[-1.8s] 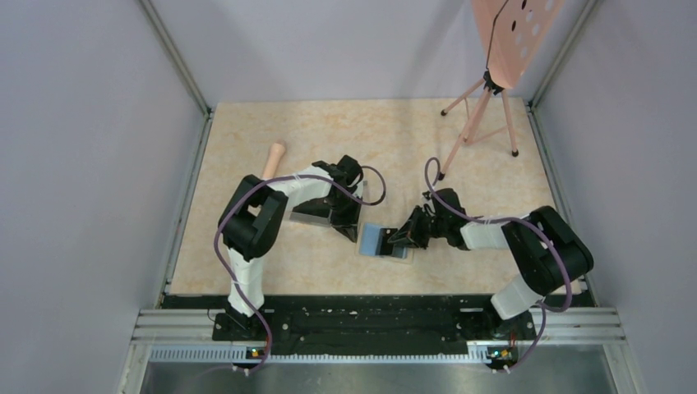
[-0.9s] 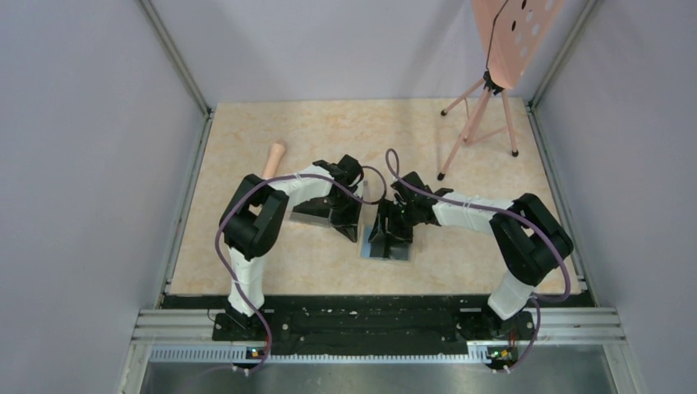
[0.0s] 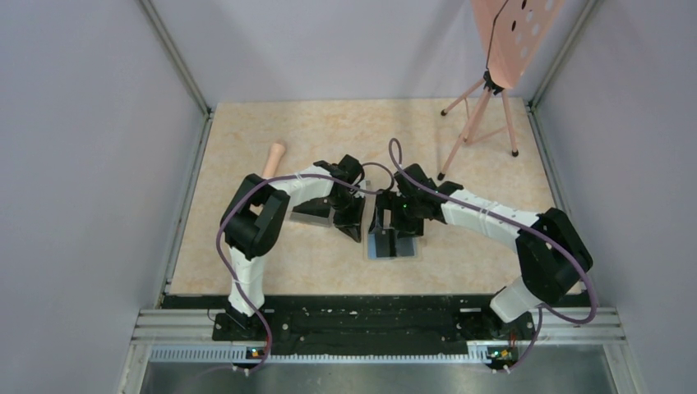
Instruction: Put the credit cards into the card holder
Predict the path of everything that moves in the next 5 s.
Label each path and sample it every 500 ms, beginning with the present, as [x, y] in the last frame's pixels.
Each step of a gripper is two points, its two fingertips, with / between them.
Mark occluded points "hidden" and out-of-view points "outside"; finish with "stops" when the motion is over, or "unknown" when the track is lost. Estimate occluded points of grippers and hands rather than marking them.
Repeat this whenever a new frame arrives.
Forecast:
blue card holder: [392, 245] [392, 244] [386, 244] [381, 245] [379, 245] stops
black credit card: [386, 244] [386, 243] [376, 242] [370, 242] stops
robot's right gripper: [371, 231]/[397, 236] [382, 237]/[408, 239] [369, 243]/[387, 246] [369, 244]/[378, 246] [372, 242]/[375, 242] [374, 246]/[374, 246] [376, 248]/[376, 248] [375, 249]/[376, 249] [375, 249]/[375, 249] [374, 249]/[374, 249] [374, 243]/[374, 243]

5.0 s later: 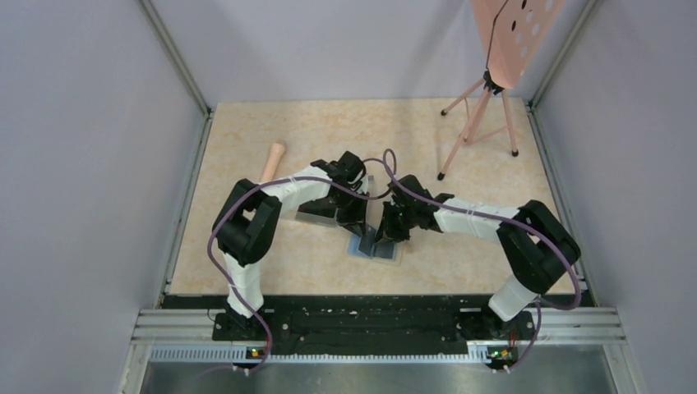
black credit card: [368, 241] [375, 243] [381, 246] stops
clear plastic card box: [323, 201] [319, 202] [315, 204] [311, 204] stops
robot's left gripper: [365, 237]/[365, 237] [368, 238]/[376, 237] [379, 246]/[387, 245] [385, 216]/[392, 214] [325, 184]/[331, 178] [305, 204]/[313, 200] [315, 212]/[321, 210] [321, 214]/[322, 213] stops
robot's right gripper: [374, 242]/[374, 242] [392, 226]/[392, 226] [399, 223]/[399, 223] [392, 220]/[393, 221] [368, 201]/[369, 202] [340, 202]/[344, 204] [337, 205]/[341, 206] stops

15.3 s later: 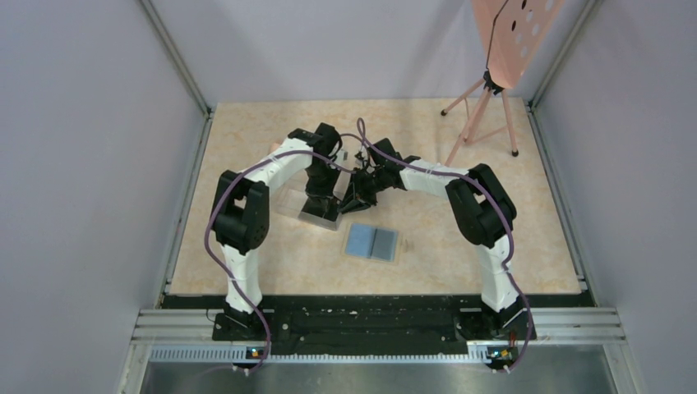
robot's left gripper: [328, 210]/[328, 210] [338, 211]/[342, 211] [334, 207]/[337, 207] [335, 210]/[335, 210] [335, 208]/[336, 208] [337, 207]/[337, 207] [330, 207]/[330, 207] [316, 207]/[324, 206] [321, 210]/[326, 209] [326, 212]/[332, 212] [327, 213]/[334, 213]

